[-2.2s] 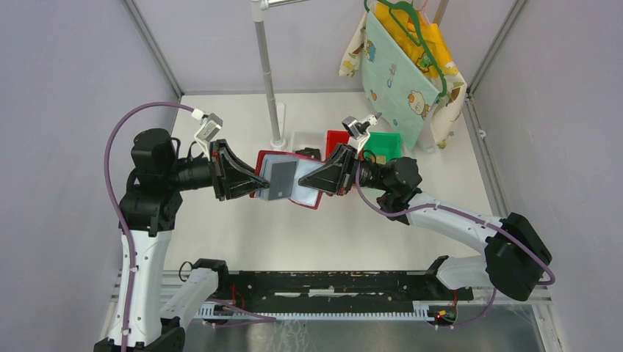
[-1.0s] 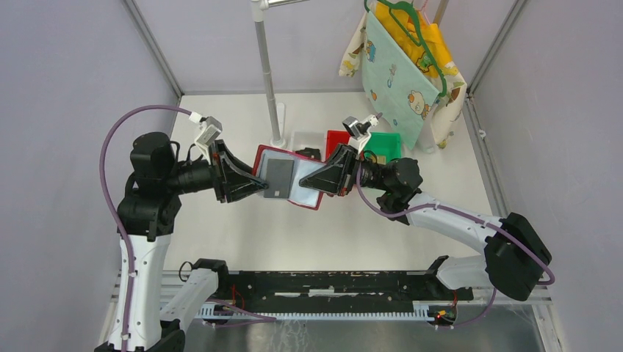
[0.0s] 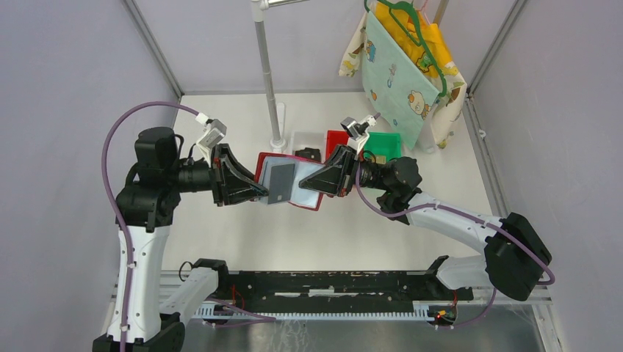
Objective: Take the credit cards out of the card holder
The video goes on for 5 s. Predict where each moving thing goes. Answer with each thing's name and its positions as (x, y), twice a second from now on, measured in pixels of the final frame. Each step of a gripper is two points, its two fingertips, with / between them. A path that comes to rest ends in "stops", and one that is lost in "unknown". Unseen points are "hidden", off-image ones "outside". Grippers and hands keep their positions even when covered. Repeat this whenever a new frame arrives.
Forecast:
robot's left gripper: (268, 187)/(268, 191) (268, 188)/(268, 192) (265, 183)/(266, 190) (265, 181)/(267, 187) (266, 183)/(266, 185) (263, 178)/(264, 181) (260, 166)/(268, 179) (264, 171)/(271, 193) (266, 168)/(273, 183) (270, 171)/(272, 177) (265, 165)/(263, 174)

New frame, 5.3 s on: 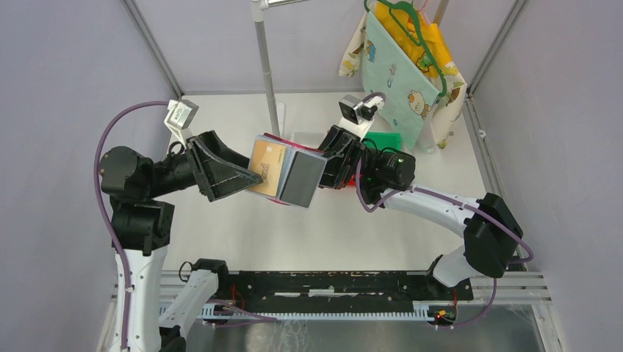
red card holder: (287, 170) (285, 169) (290, 171) (286, 171) (275, 169) (271, 168) (272, 165) (273, 162) stops
robot's right gripper: (293, 175)/(293, 174) (293, 177)/(292, 176) (299, 181)/(298, 180) (294, 180)/(294, 179) (285, 176)/(285, 175) (282, 174)/(282, 173) (285, 174)/(283, 171) (310, 161)/(312, 141) (321, 155)/(326, 136) (294, 173)/(291, 161) (277, 178)/(275, 170)

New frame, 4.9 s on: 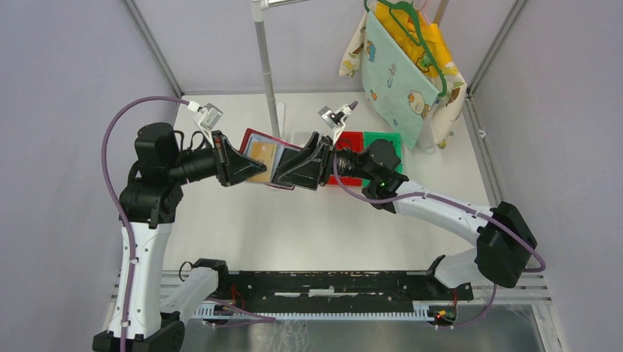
gold credit card: (261, 162) (261, 161) (259, 160) (263, 159) (266, 159) (266, 159) (270, 162) stops
robot's right gripper: (278, 178)/(276, 170) (274, 178)/(272, 172) (270, 173)/(270, 171) (266, 169)/(266, 169) (269, 171)/(268, 170) (268, 170)/(268, 170) (274, 175)/(274, 175) (277, 175)/(276, 174) (280, 167)/(278, 166) (281, 168)/(281, 168) (288, 171)/(287, 171)

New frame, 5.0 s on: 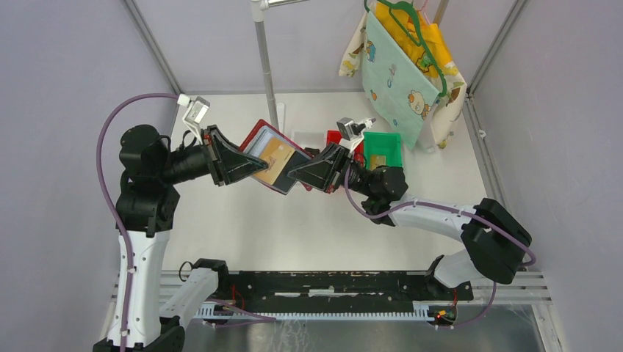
red card holder: (274, 157) (270, 157) (268, 159) (272, 165) (273, 162) (271, 158) (268, 164) (267, 167) (267, 164) stops
gold credit card: (274, 161) (271, 161) (269, 164) (274, 167) (274, 165) (273, 163) (268, 166) (266, 170) (266, 168) (267, 166) (291, 168)
robot's right gripper: (288, 171)/(288, 171) (285, 165)/(281, 162) (275, 166)/(275, 166) (281, 173)/(281, 173) (284, 174)/(282, 173) (281, 170)/(278, 168) (273, 172)/(273, 172) (272, 176)/(272, 176) (279, 174)/(279, 174) (273, 169)/(272, 168) (292, 181)/(292, 181)

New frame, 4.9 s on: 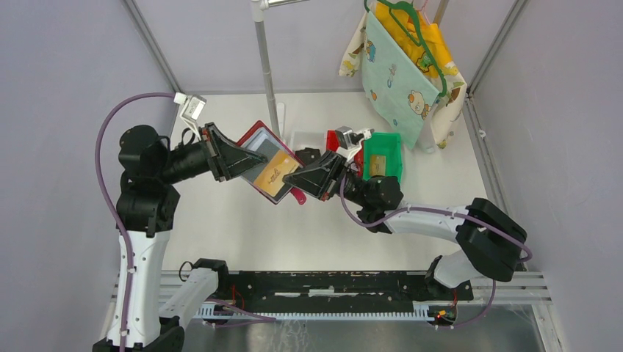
red card holder: (268, 161) (264, 153) (262, 155) (263, 157) (264, 159) (264, 160) (265, 161) (266, 161) (266, 154) (266, 141) (267, 132)
gold credit card: (276, 173) (332, 153) (373, 149) (373, 145) (377, 143) (375, 156) (375, 162) hidden hidden hidden (378, 168)
robot's left gripper: (265, 155)/(267, 157) (260, 147)/(262, 149) (261, 148)/(263, 150) (262, 151)/(264, 153) (262, 153)/(264, 155) (261, 154)/(263, 156) (262, 156)/(264, 158) (263, 160)/(264, 162) (261, 146)/(263, 148) (260, 130)/(262, 131) (259, 125)/(260, 126)
robot's right gripper: (283, 177)/(283, 177) (335, 159)/(335, 159) (377, 148)/(377, 148) (379, 146)/(379, 146) (382, 144)/(382, 144) (377, 161)/(377, 161) (374, 159)/(383, 158) (331, 150)/(349, 135) (308, 181)/(316, 169) (288, 190)/(290, 179) (285, 157)/(281, 148)

